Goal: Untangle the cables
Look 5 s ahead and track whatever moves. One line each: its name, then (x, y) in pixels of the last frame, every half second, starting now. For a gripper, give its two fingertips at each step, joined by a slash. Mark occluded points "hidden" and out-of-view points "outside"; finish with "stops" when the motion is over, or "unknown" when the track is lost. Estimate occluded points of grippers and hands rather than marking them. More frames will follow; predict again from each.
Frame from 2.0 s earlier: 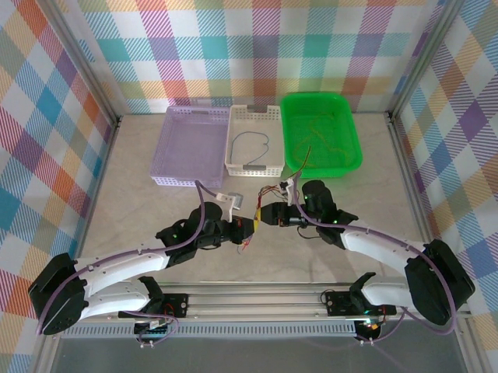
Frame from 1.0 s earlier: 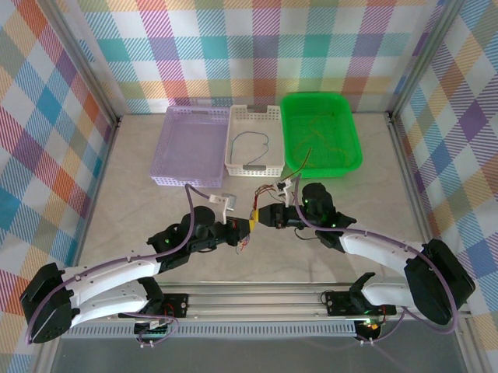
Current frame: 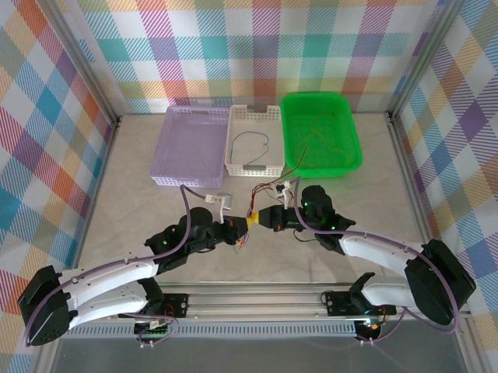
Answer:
yellow cable: (246, 229) (242, 232) (225, 234) (228, 233) (232, 230) (233, 228) (236, 227) (266, 206) (303, 180) (331, 154) (323, 135)
blue cable: (258, 209) (255, 208) (244, 214) (242, 212) (241, 210) (240, 208) (240, 208) (234, 209) (226, 210) (221, 210) (227, 210)
blue cable: (253, 216) (248, 214) (232, 218) (233, 217) (235, 215) (234, 214) (235, 214) (229, 215) (222, 215) (217, 215) (223, 214)
bundle of red cables: (265, 197) (256, 197) (239, 201) (240, 199) (243, 195) (242, 193) (244, 195) (238, 202) (231, 210) (226, 217) (233, 215)
robot's left gripper: (249, 220)/(249, 220) (238, 220)/(238, 220) (215, 228)/(215, 228) (225, 223)/(225, 223) (230, 219)/(230, 219) (229, 218)/(229, 218) (229, 217)/(229, 217) (228, 218)/(228, 218) (209, 228)/(209, 228) (207, 223)/(207, 223) (214, 222)/(214, 222)
robot's right gripper: (253, 216)/(253, 216) (273, 207)/(273, 207) (304, 193)/(304, 193) (254, 223)/(260, 220) (235, 227)/(243, 224) (234, 217)/(236, 216) (236, 214)/(236, 214) (283, 197)/(283, 197) (330, 185)/(330, 185) (346, 161)/(346, 161) (338, 125)/(338, 125)

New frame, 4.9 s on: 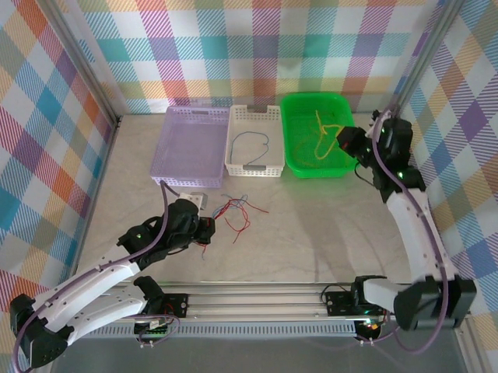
blue cable: (226, 210) (232, 209) (238, 211) (242, 212) (246, 212) (252, 211) (259, 212) (261, 212) (263, 216) (266, 216) (264, 212)
blue cable: (222, 214) (229, 213) (234, 215) (238, 216) (242, 215) (248, 214) (254, 216) stops
bundle of red cables: (231, 216) (241, 211) (248, 214) (252, 216) (255, 215) (258, 211) (263, 210) (264, 209) (266, 208) (266, 205) (264, 203)
robot's left gripper: (212, 223)/(212, 223) (223, 219)/(223, 219) (229, 220)/(229, 220) (232, 222)/(232, 222) (234, 222)/(234, 222) (239, 217)/(239, 217) (247, 218)/(247, 218) (247, 218)/(247, 218) (247, 217)/(247, 217) (248, 217)/(248, 217) (246, 218)/(251, 218)
robot's right gripper: (340, 132)/(340, 132) (328, 121)/(328, 121) (323, 131)/(323, 131) (319, 130)/(326, 135) (327, 115)/(339, 122) (268, 176)/(277, 179) (247, 212)/(254, 212) (246, 212)/(252, 213) (252, 204)/(259, 205) (252, 203)/(258, 205) (256, 201)/(256, 201)

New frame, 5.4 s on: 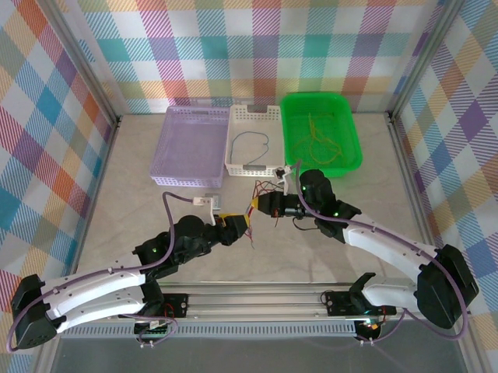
blue cable: (260, 209) (257, 211) (253, 213) (247, 216) (233, 215) (197, 220) (212, 228) (241, 225) (252, 222) (257, 220) (262, 218)
blue cable: (255, 214) (252, 218) (248, 221) (243, 227) (231, 228) (193, 222) (196, 228) (231, 228) (245, 224) (250, 222) (254, 222)
bundle of red cables: (263, 202) (259, 205) (256, 208) (252, 212) (265, 212) (289, 211) (297, 216) (296, 212) stops
robot's left gripper: (238, 216)/(247, 217) (239, 216)/(246, 217) (243, 215)/(244, 215) (236, 218)/(236, 218) (215, 218)/(215, 218) (178, 216)/(178, 216) (183, 212)/(183, 212) (229, 208)/(229, 208) (245, 203)/(245, 203) (251, 200)/(251, 200) (253, 201)/(253, 201)
robot's right gripper: (253, 203)/(253, 203) (246, 210)/(246, 210) (245, 210)/(245, 210) (243, 213)/(243, 213) (250, 216)/(250, 216) (293, 205)/(293, 205) (297, 210)/(297, 210) (290, 198)/(298, 202) (275, 200)/(283, 201) (256, 204)/(262, 206) (258, 197)/(263, 200)

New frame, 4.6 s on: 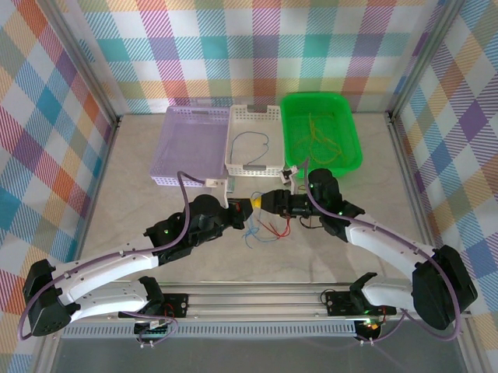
blue cable: (258, 219) (263, 218) (271, 221) (271, 218) (272, 217) (275, 217) (273, 199) (262, 160) (249, 134) (251, 140) (255, 147)
blue cable: (251, 222) (255, 221) (256, 222) (256, 222) (260, 232) (257, 249) (247, 254) stops
robot's left gripper: (251, 200)/(251, 200) (253, 201)/(253, 201) (253, 202)/(253, 202) (253, 201)/(253, 201) (252, 200)/(253, 200) (248, 201)/(248, 201) (247, 219)/(253, 219) (224, 236)/(230, 236) (209, 246)/(220, 245) (202, 251)/(219, 248) (200, 255)/(219, 252)
robot's right gripper: (256, 202)/(262, 205) (258, 196)/(264, 199) (262, 192)/(266, 195) (259, 198)/(259, 198) (266, 199)/(266, 199) (272, 204)/(272, 204) (279, 180)/(279, 180) (267, 126)/(267, 126) (248, 104)/(248, 104) (248, 115)/(248, 115) (249, 121)/(254, 124)

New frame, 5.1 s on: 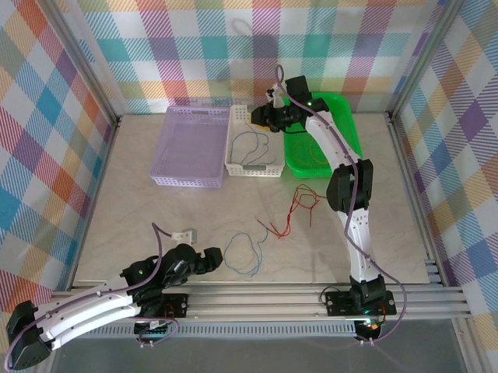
blue cable: (247, 254) (247, 254) (247, 254) (247, 254) (247, 250) (249, 241) (251, 231) (255, 205) (259, 167) (264, 129) (264, 119)
robot's left gripper: (200, 256)/(219, 252) (201, 257)/(222, 253) (216, 245)/(238, 245) (224, 241)/(240, 244) (227, 240)/(237, 243) (233, 239)/(233, 239) (230, 219)/(230, 219) (239, 172)/(239, 172) (247, 99)/(247, 99) (259, 66)/(259, 66) (247, 81)/(247, 81)
robot's right gripper: (250, 122)/(256, 125) (262, 119)/(274, 123) (290, 163)/(308, 162) (318, 206)/(339, 199) (329, 223)/(355, 218) (337, 224)/(363, 220) stops

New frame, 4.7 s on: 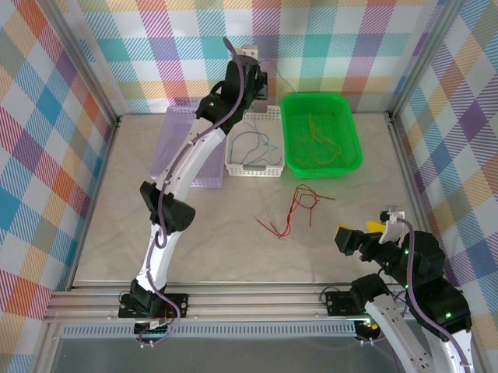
blue cable: (265, 113) (263, 122) (260, 131) (256, 136) (253, 128) (255, 131) (257, 145) (255, 147) stops
robot's left gripper: (254, 73)/(254, 73) (250, 95)/(250, 95) (241, 118)/(241, 118) (233, 99)/(233, 99) (234, 71)/(234, 71) (241, 78)/(241, 78) (246, 120)/(246, 120) (239, 133)/(256, 138) (234, 130)/(264, 135) (242, 205)/(268, 209) (270, 224)/(292, 227)
robot's right gripper: (339, 224)/(366, 222) (338, 225)/(366, 222) (339, 225)/(366, 222) (339, 225)/(366, 222) (339, 225)/(366, 222) (339, 225)/(366, 222) (338, 225)/(365, 222) (334, 225)/(361, 222) (312, 212)/(335, 213) (297, 205)/(315, 214) (298, 194)/(311, 204)

